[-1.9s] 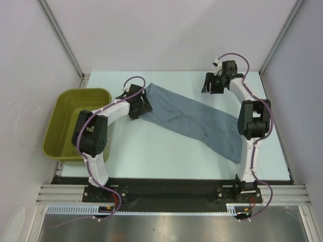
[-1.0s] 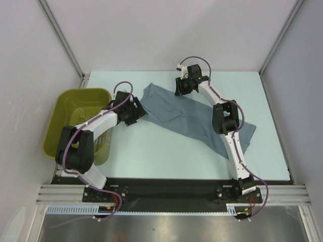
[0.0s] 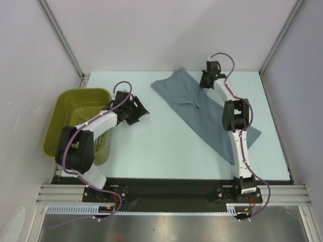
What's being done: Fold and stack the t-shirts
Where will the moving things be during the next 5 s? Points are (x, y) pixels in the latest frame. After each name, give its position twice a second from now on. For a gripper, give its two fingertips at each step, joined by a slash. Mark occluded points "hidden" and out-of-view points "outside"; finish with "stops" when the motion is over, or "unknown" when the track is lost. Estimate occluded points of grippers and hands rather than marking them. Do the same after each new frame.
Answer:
grey-blue t-shirt: (206, 113) (217, 115) (217, 115) (217, 115) (217, 115) (217, 115) (217, 116) (213, 123) (204, 131) (200, 133) (199, 134)
robot's left gripper: (139, 120)/(148, 113) (152, 121)/(162, 115) (188, 139)/(197, 135) (210, 153)/(216, 149) (217, 162)/(224, 157) (223, 161)/(227, 158) (226, 161)/(227, 160) (212, 166)/(212, 166) (184, 178)/(184, 178) (163, 172)/(174, 175) (170, 122)/(182, 125)
robot's right gripper: (202, 86)/(202, 86) (222, 87)/(228, 90) (234, 98)/(234, 98) (230, 125)/(230, 125) (239, 122)/(239, 122) (239, 121)/(239, 121) (239, 120)/(239, 120) (232, 122)/(232, 122) (223, 145)/(223, 145) (220, 133)/(223, 135) (218, 101)/(227, 105)

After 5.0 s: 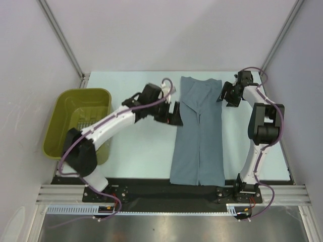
grey-blue t-shirt: (199, 134) (199, 134) (199, 134) (198, 132) (193, 125) stops
robot's left gripper: (170, 121)/(182, 125) (174, 93)/(183, 92) (181, 91)/(186, 89) (180, 83)/(180, 83) (169, 80)/(173, 75) (156, 95)/(165, 92) (162, 157)/(172, 158) (164, 169)/(170, 169) (166, 168)/(172, 167) (170, 167)/(174, 166) (169, 167)/(176, 165)
robot's right gripper: (218, 101)/(227, 105) (219, 91)/(224, 94) (218, 89)/(220, 91) (213, 85)/(213, 85) (207, 77)/(210, 81) (221, 103)/(229, 109) (217, 150)/(224, 154) (217, 162)/(222, 166) (218, 165)/(223, 170) (217, 165)/(223, 171) (216, 164)/(221, 168)

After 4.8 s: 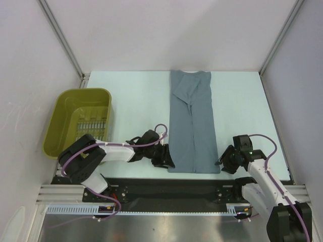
grey-blue t-shirt: (192, 124) (192, 124) (192, 124) (192, 122) (192, 111) (192, 104) (191, 103) stops
robot's left gripper: (169, 167)/(175, 166) (168, 166)/(174, 165) (170, 165)/(173, 165) (172, 162)/(172, 162) (177, 128)/(177, 128) (176, 112)/(176, 112) (172, 108)/(172, 108) (173, 108)/(173, 108) (162, 104)/(171, 99) (179, 105)/(181, 104) (179, 105)/(181, 103)
robot's right gripper: (216, 164)/(222, 169) (216, 164)/(220, 168) (216, 165)/(219, 167) (214, 159)/(214, 159) (211, 131)/(211, 131) (208, 106)/(208, 106) (213, 109)/(213, 109) (212, 106)/(212, 106) (214, 98)/(219, 104) (197, 103)/(197, 103) (189, 104)/(189, 104)

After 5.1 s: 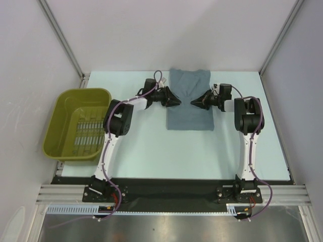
robot's left gripper: (180, 104)/(181, 102) (178, 100)/(182, 97) (181, 124)/(183, 122) (174, 132)/(176, 131) (181, 122)/(183, 121) (165, 131)/(174, 128) (162, 135)/(169, 129) (166, 129)/(171, 125) (165, 133)/(170, 128) (169, 132)/(173, 127) (168, 132)/(170, 127)
robot's right gripper: (192, 103)/(192, 103) (209, 94)/(209, 94) (197, 120)/(197, 120) (210, 127)/(210, 127) (194, 126)/(194, 126) (208, 125)/(211, 129) (211, 132)/(215, 138) (210, 129)/(214, 135) (210, 128)/(213, 134) stops

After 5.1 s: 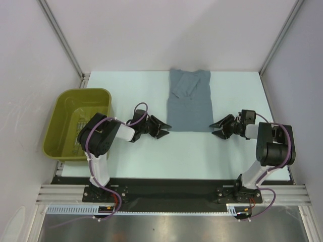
grey-blue t-shirt: (190, 101) (190, 101) (190, 103) (185, 120) (185, 127) (185, 121) (185, 116) (185, 114) (185, 112) (185, 109) (185, 106)
robot's left gripper: (168, 132)/(170, 127) (168, 130)/(169, 126) (168, 128)/(168, 128) (159, 150)/(159, 150) (157, 156)/(157, 156) (161, 120)/(161, 120) (163, 106)/(163, 106) (165, 101)/(165, 101) (165, 96)/(165, 96) (165, 94)/(165, 94) (165, 87)/(165, 87)
robot's right gripper: (211, 126)/(213, 132) (210, 126)/(212, 131) (211, 129)/(211, 129) (207, 148)/(207, 148) (210, 158)/(210, 158) (210, 128)/(210, 128) (207, 106)/(207, 106) (205, 102)/(205, 102) (204, 100)/(204, 100) (203, 95)/(203, 95) (203, 84)/(203, 84)

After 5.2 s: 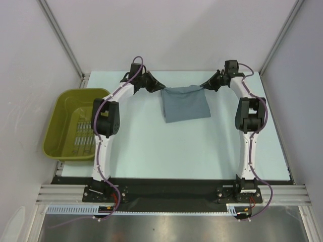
grey-blue t-shirt: (186, 104) (185, 103) (185, 103) (186, 101) (187, 99) (190, 96) (195, 94) stops
robot's left gripper: (164, 87)/(164, 87) (157, 84)/(163, 78) (179, 86)/(179, 86) (176, 95)/(176, 94) (175, 94)/(175, 94) (175, 90)/(176, 90) (172, 90)/(173, 89) (193, 93)/(193, 93) (185, 110)/(185, 110) (179, 110)/(181, 110) (173, 105)/(176, 105)
robot's right gripper: (202, 87)/(202, 87) (203, 73)/(206, 79) (190, 89)/(190, 89) (185, 90)/(185, 90) (190, 81)/(190, 81) (196, 78)/(196, 78) (211, 73)/(212, 75) (206, 89)/(206, 89) (207, 94)/(207, 95) (211, 65)/(219, 68) (203, 79)/(212, 82)

